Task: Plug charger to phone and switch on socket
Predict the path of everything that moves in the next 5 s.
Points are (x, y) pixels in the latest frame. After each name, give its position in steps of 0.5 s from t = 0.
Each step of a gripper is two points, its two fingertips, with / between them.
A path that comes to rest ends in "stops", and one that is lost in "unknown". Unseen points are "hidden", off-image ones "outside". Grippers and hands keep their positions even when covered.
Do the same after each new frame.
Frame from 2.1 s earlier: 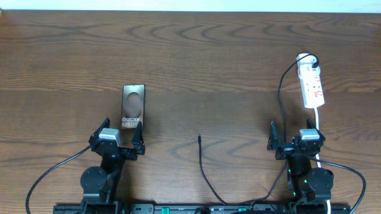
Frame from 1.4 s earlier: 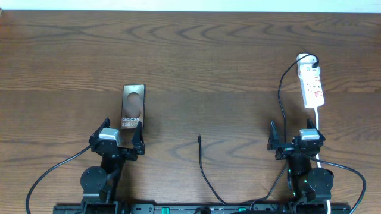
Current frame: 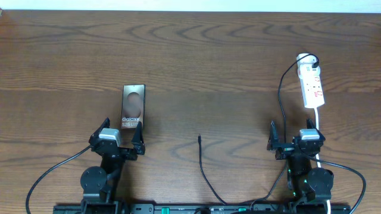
robot's left gripper: (111, 120)/(140, 124) (111, 120)/(140, 124) (111, 120)/(140, 124) (111, 120)/(140, 124) (111, 120)/(140, 124) (111, 120)/(140, 124) (105, 111)/(137, 116) (106, 91)/(138, 94) (101, 64)/(134, 65) (107, 77)/(136, 77) (111, 85)/(140, 85)

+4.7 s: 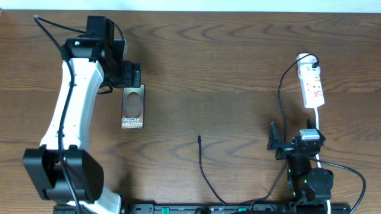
robot's left gripper: (109, 81)/(138, 81) (111, 85)/(140, 85) (114, 94)/(142, 94) (117, 106)/(144, 106) (118, 109)/(145, 110) (120, 108)/(146, 108) (120, 105)/(146, 105) (119, 104)/(146, 104) (121, 105)/(147, 105) stops

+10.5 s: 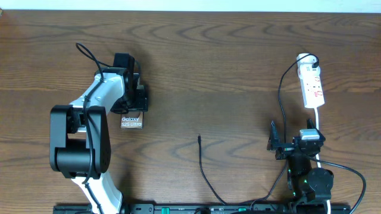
Galaxy smartphone: (133, 106) (133, 106) (133, 106) (133, 106) (132, 104) (132, 102) (154, 101) (166, 102) (170, 102) (177, 99) (182, 97)
robot's left gripper: (124, 109)/(143, 109) (124, 109)/(143, 109) (124, 109)/(143, 109) (124, 109)/(143, 109) (123, 108)/(142, 108) (124, 104)/(143, 104) (148, 106)/(165, 103) (164, 107)/(176, 97) (169, 110)/(177, 92) (178, 108)/(182, 87) (181, 106)/(183, 84)

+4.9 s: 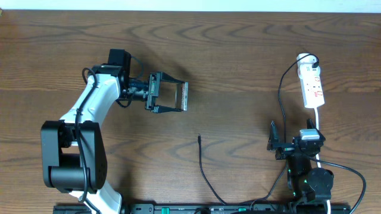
Galaxy smartphone: (182, 97) (181, 96) (177, 99) (161, 107) (147, 112) (150, 110) (153, 108) (156, 112) (168, 115) (176, 118) (180, 119)
robot's left gripper: (181, 107)/(183, 84) (181, 106)/(183, 84) (176, 105)/(181, 86) (155, 115)/(168, 101) (142, 119)/(157, 107) (147, 116)/(161, 104) (151, 117)/(161, 100) (154, 121)/(159, 102) (169, 125)/(174, 107) (178, 128)/(184, 110) (181, 129)/(187, 110)
robot's right gripper: (273, 122)/(306, 120) (273, 122)/(306, 120) (273, 122)/(306, 120) (273, 122)/(306, 120) (273, 122)/(306, 120) (259, 125)/(286, 117) (239, 100)/(254, 93) (226, 86)/(232, 96) (194, 104)/(205, 114) (187, 110)/(199, 118) (188, 118)/(198, 124)

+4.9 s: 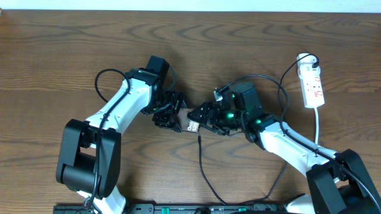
Galaxy smartphone: (179, 118) (184, 121) (188, 122) (188, 122) (188, 122) (189, 120) (192, 104) (192, 83) (201, 71) (204, 70) (191, 71)
robot's left gripper: (181, 128)/(187, 110) (186, 131)/(193, 113) (189, 132)/(196, 114) (190, 132)/(197, 114) (189, 132)/(196, 113) (188, 133)/(197, 110) (176, 115)/(188, 89) (167, 94)/(179, 70) (164, 87)/(170, 65) (162, 83)/(163, 69) (161, 86)/(160, 68)
robot's right gripper: (188, 117)/(199, 124) (185, 120)/(196, 125) (186, 121)/(194, 125) (188, 122)/(192, 124) (191, 123)/(192, 123) (193, 120)/(193, 120) (197, 106)/(197, 107) (196, 81)/(196, 81) (207, 72)/(207, 72) (210, 70)/(210, 70) (191, 75)/(191, 76)

